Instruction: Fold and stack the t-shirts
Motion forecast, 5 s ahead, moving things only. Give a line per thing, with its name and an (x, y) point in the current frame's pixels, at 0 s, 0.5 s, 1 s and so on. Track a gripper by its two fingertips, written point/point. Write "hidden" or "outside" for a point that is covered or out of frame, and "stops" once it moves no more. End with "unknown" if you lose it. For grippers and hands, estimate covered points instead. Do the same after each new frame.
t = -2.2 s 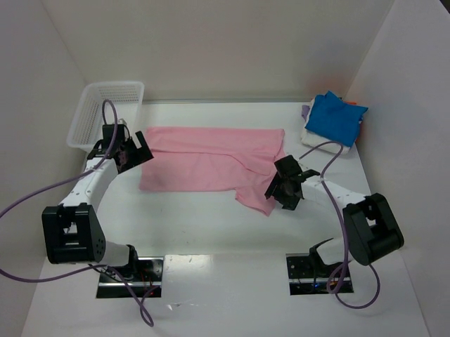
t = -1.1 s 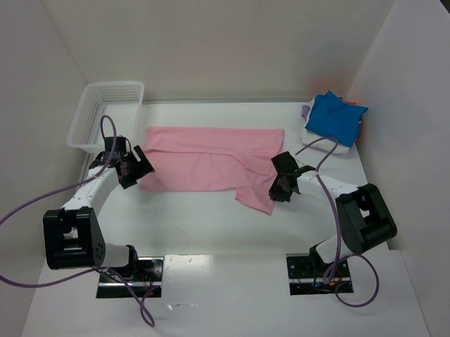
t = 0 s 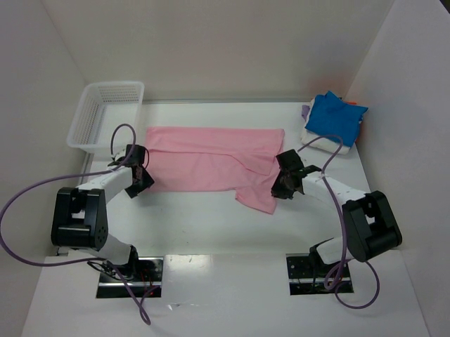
pink t-shirt: (217, 162) (218, 163) (219, 164) (219, 162) (217, 157) (216, 155) (214, 154) stops
robot's left gripper: (136, 194)/(147, 187) (142, 189)/(142, 189) (143, 181)/(143, 181) (140, 173)/(140, 173) (141, 159)/(141, 159) (142, 150)/(142, 150) (142, 152)/(142, 152) (142, 149)/(142, 149) (142, 148)/(142, 148) (141, 149)/(156, 141) (150, 126)/(170, 119)
robot's right gripper: (273, 195)/(274, 195) (274, 196)/(274, 196) (277, 191)/(277, 191) (283, 183)/(283, 183) (283, 163)/(283, 163) (281, 157)/(281, 157) (277, 156)/(277, 156) (276, 151)/(276, 151) (274, 150)/(274, 150) (272, 139)/(277, 141) (268, 143)/(279, 148)

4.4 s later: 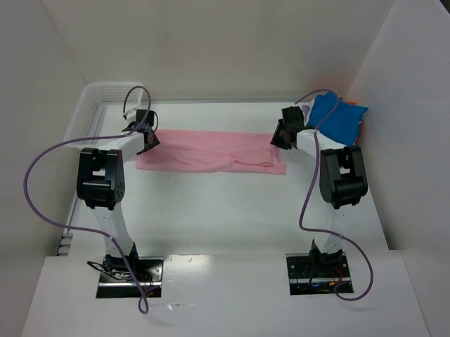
robot's left gripper: (140, 150)/(150, 144) (148, 129)/(168, 122) (167, 133)/(186, 134) (171, 145)/(190, 147) (171, 148)/(190, 150) (170, 148)/(189, 150) (171, 149)/(189, 151) (172, 150)/(190, 152) (173, 155)/(192, 157) stops
robot's right gripper: (273, 143)/(277, 145) (269, 138)/(279, 143) (267, 157)/(278, 162) (266, 162)/(274, 166) (266, 155)/(266, 155) (262, 127)/(262, 127) (257, 127)/(267, 133) (252, 148)/(252, 148) (244, 156)/(245, 157) (241, 144)/(242, 144) (238, 138)/(239, 138)

